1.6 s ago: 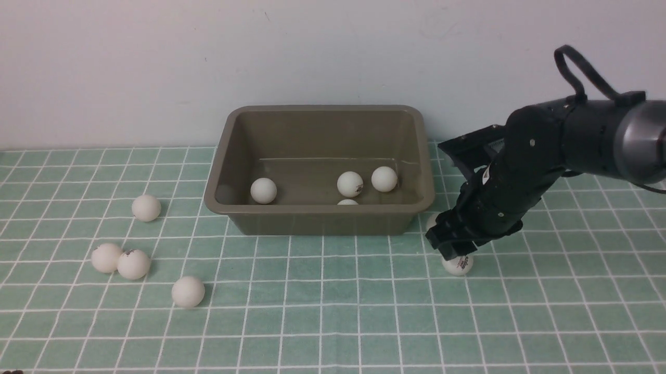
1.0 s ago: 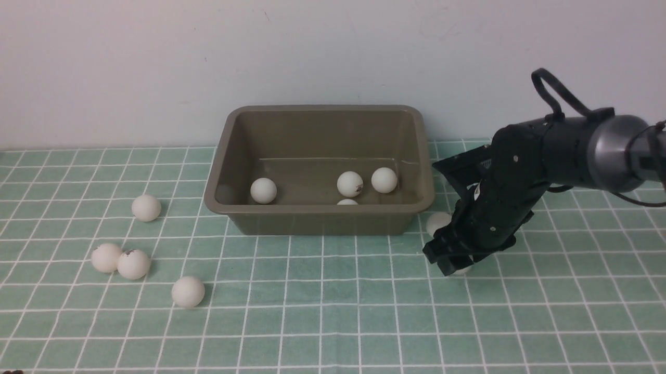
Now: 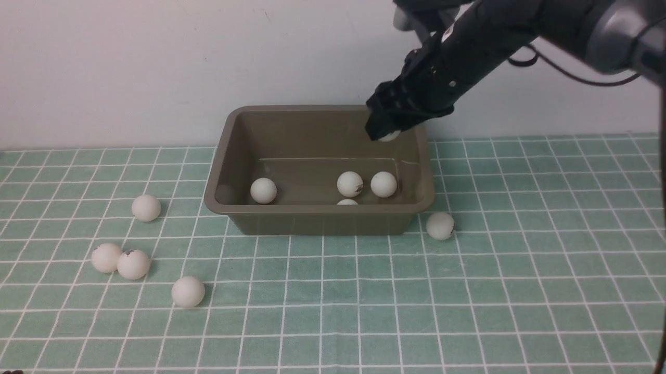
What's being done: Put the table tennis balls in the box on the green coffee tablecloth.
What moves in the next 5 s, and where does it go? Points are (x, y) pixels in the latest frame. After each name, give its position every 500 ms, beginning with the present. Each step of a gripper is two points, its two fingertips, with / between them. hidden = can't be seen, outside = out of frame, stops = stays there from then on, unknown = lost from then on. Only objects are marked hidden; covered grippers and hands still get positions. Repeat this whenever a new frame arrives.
white table tennis ball: (388, 128) (364, 149) (340, 168) (340, 157) (358, 159) (370, 157) (364, 157) (359, 158) stops
white table tennis ball: (440, 225) (440, 225) (440, 225) (440, 225) (440, 225) (440, 225) (440, 225) (440, 225) (439, 225) (441, 223) (426, 209)
white table tennis ball: (351, 184) (367, 194) (384, 203) (393, 202) stops
robot's right gripper: (372, 145)/(394, 139) (359, 173)/(378, 166) (346, 168)/(369, 160) (395, 110)/(419, 97) (541, 102)/(567, 88) (491, 221)/(500, 194) (465, 226)/(472, 200) (440, 225)/(445, 199) (437, 229)/(444, 204) (430, 237)/(438, 217) (461, 179)/(472, 162)

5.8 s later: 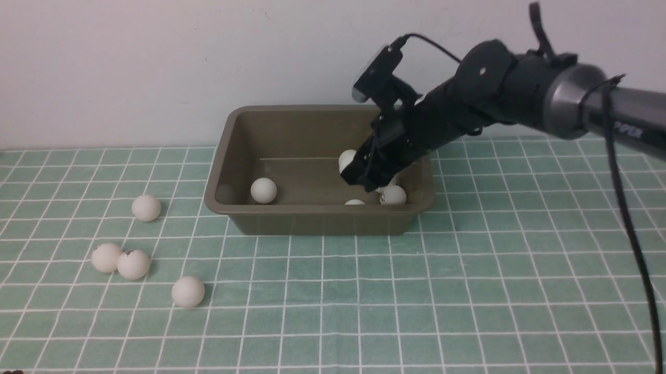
white table tennis ball: (359, 170) (330, 175) (293, 159) (283, 159) (300, 160) (318, 161) (332, 162) stops
robot's right gripper: (344, 188)/(355, 171) (342, 185)/(359, 163) outside (646, 163)/(646, 162) (638, 243)/(638, 243) (659, 251)/(659, 251) (650, 257)/(651, 257) outside outside outside outside

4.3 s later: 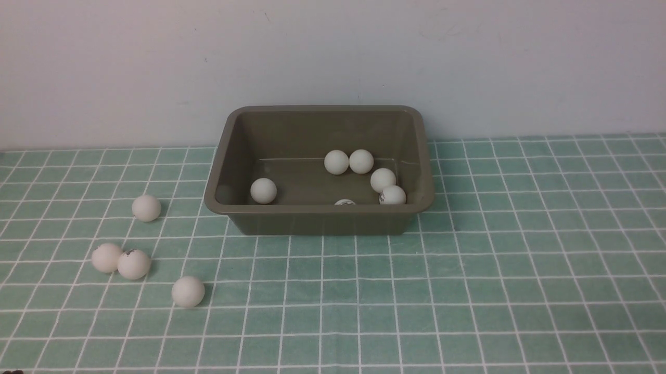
robot's left gripper: outside outside outside outside (22, 328)/(22, 327) outside outside (95, 174)/(99, 174) (121, 178)/(143, 180) (119, 175)/(155, 179) (134, 205)/(167, 210)

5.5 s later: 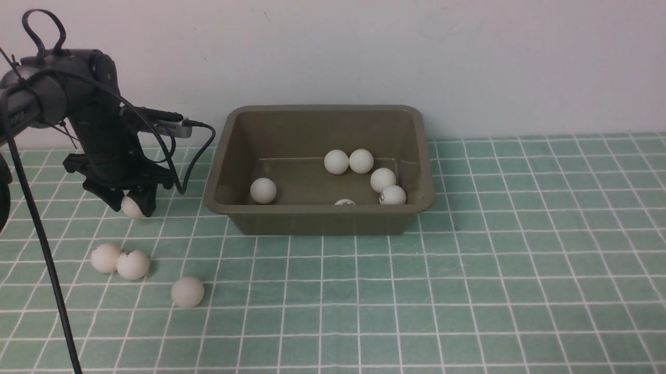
white table tennis ball: (135, 206) (184, 197) (247, 196) (299, 196) (307, 197) (314, 198) stops
white table tennis ball: (188, 292) (188, 292) (188, 292) (188, 292) (188, 292) (188, 292) (188, 292) (188, 292) (187, 294) (186, 297) (174, 270)
robot's left gripper: (133, 212)/(156, 216) (154, 123)/(178, 124) (264, 162)/(285, 167) (279, 151)/(312, 164) (175, 62)/(213, 71) (88, 188)/(129, 196) (147, 260)/(183, 266) (180, 270)/(215, 279) (181, 284)/(215, 294) (186, 296)/(211, 303) (164, 298)/(190, 305)

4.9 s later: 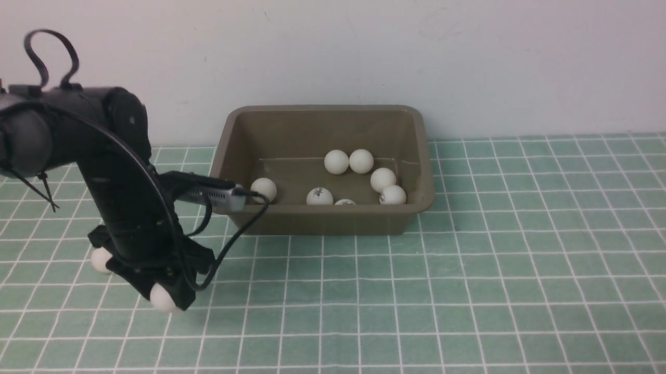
white table tennis ball: (165, 296) (208, 164) (261, 169) (263, 178) (264, 185) (263, 191) (262, 196) (263, 192) stops
white table tennis ball: hidden (133, 264) (133, 264) (133, 264) (133, 264) (133, 264) (133, 264) (133, 264) (133, 264) (134, 264) (135, 239)
robot's left gripper: (169, 308)/(194, 315) (193, 174)/(219, 179) (258, 171)/(280, 176) (254, 163)/(286, 174) (186, 101)/(216, 113) (81, 234)/(109, 248) (114, 218)/(128, 241) (122, 232)/(120, 259) (133, 243)/(129, 269) (141, 254)/(138, 279) (145, 249)/(142, 271)

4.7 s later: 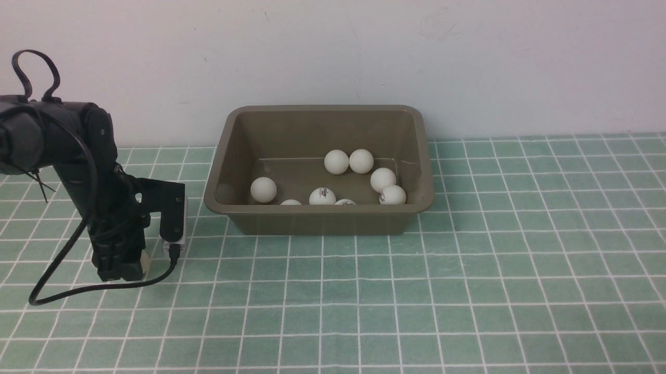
white table tennis ball: (135, 264) (135, 222) (247, 138) (284, 144) (287, 151) (293, 157) (305, 159) stops
robot's left gripper: (143, 255)/(140, 280) (145, 219)/(144, 241) (230, 130)/(234, 154) (306, 161)/(310, 186) (229, 93)/(259, 120) (61, 139)/(111, 145) (90, 212)/(134, 217) (94, 226)/(136, 231) (78, 229)/(122, 230) (92, 250)/(130, 251) (102, 264)/(137, 263)

